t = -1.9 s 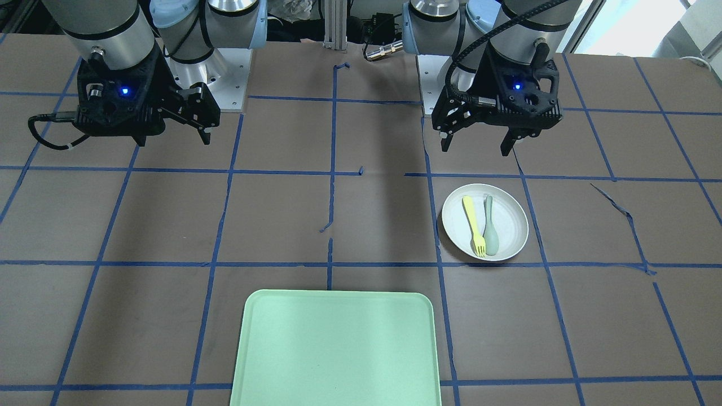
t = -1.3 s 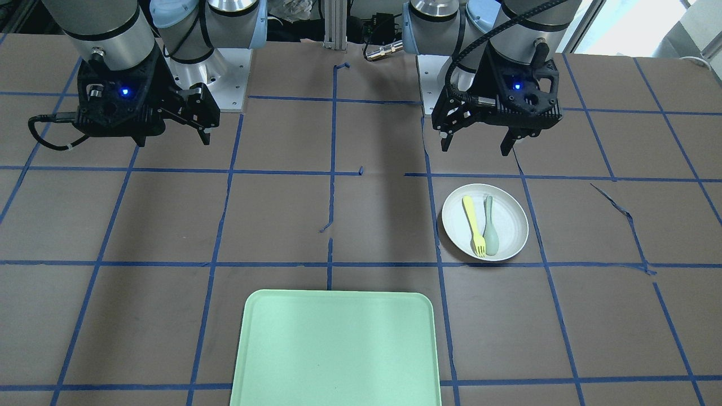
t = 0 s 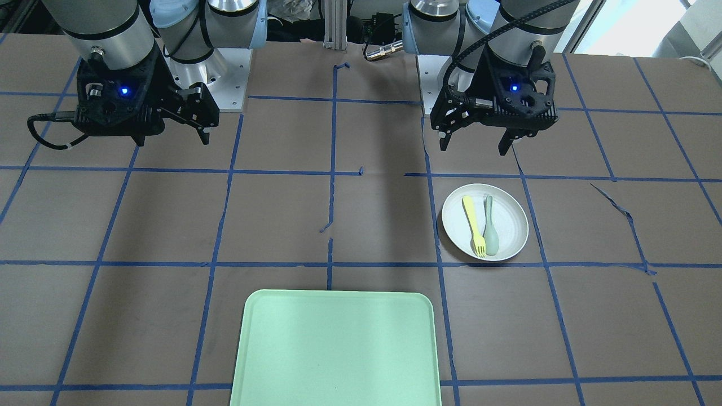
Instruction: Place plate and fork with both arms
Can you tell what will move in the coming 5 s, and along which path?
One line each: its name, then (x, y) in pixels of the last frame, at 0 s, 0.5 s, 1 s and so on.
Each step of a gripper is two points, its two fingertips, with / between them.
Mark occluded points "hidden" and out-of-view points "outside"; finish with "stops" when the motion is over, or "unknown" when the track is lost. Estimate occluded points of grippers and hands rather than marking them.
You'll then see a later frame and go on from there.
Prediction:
white round plate: (485, 222) (485, 222) (485, 222) (485, 222) (485, 222) (485, 223) (486, 225) (486, 226) (453, 268) (414, 316) (386, 342)
yellow plastic fork: (474, 226) (474, 226) (474, 226) (474, 226) (474, 226) (474, 227) (474, 228) (475, 230) (442, 271) (403, 318) (376, 345)
pale green spoon: (491, 226) (491, 226) (491, 226) (491, 226) (491, 226) (491, 227) (492, 228) (493, 230) (460, 269) (422, 315) (395, 342)
robot's left gripper: (498, 152)/(444, 148) (498, 152)/(445, 148) (498, 152)/(444, 148) (511, 163)/(461, 161) (546, 210)/(504, 209) (543, 217)/(512, 216) (530, 224)/(514, 223) (525, 227)/(521, 227) (523, 250)/(521, 250) (478, 305)/(476, 305) (414, 363)/(412, 363)

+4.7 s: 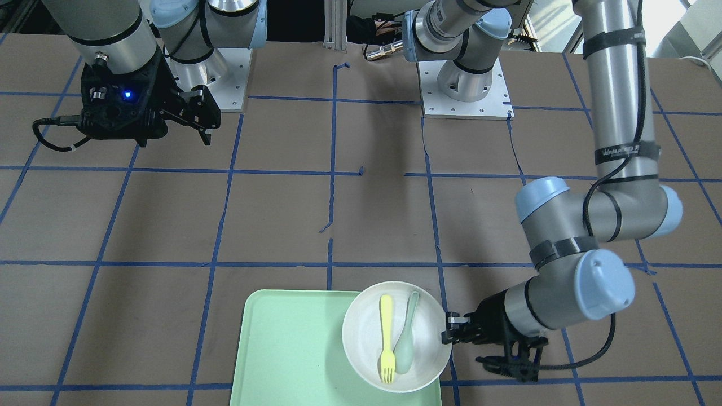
white round plate: (397, 336) (377, 347) (357, 357) (345, 363) stops
yellow plastic fork: (387, 338) (368, 350) (348, 361) (337, 368) stops
pale green spoon: (406, 335) (387, 347) (368, 359) (357, 365) stops
robot's left gripper: (448, 336)/(446, 336) (399, 371)/(397, 370) (408, 373)/(390, 370) (477, 326)/(427, 320) (497, 214)/(442, 211) (493, 174)/(440, 171) stops
robot's right gripper: (208, 142)/(150, 144) (208, 142)/(150, 144) (208, 143)/(150, 144) (209, 143)/(150, 145) (209, 143)/(150, 145) (212, 163)/(152, 166) (297, 261)/(240, 263) (352, 342)/(305, 339) (354, 357)/(315, 353) (352, 351)/(319, 348) (352, 349)/(322, 347)

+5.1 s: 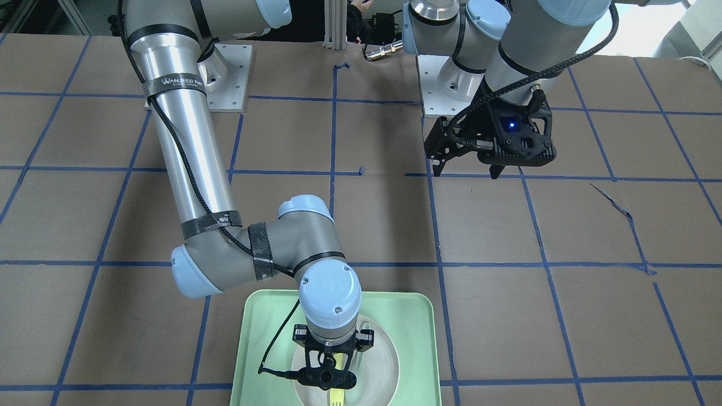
yellow plastic fork: (337, 368) (336, 368) (334, 367) (332, 366) (313, 362) (291, 358) (283, 356) stops
robot's left gripper: (489, 175)/(437, 173) (489, 175)/(437, 173) (489, 175)/(437, 173) (489, 176)/(437, 174) (487, 177)/(436, 175) (485, 177)/(434, 177) (485, 177)/(434, 177) (485, 177)/(434, 176) (485, 176)/(435, 175) (486, 172)/(435, 171) (500, 159)/(447, 160)
robot's right gripper: (351, 349)/(324, 347) (344, 348)/(332, 347) (342, 348)/(335, 347) (339, 345)/(332, 345) (296, 338)/(289, 338) (282, 334)/(275, 334) (289, 332)/(257, 332) (255, 301)/(204, 300) (223, 199)/(165, 198) (216, 162)/(157, 160) (216, 161)/(157, 159)

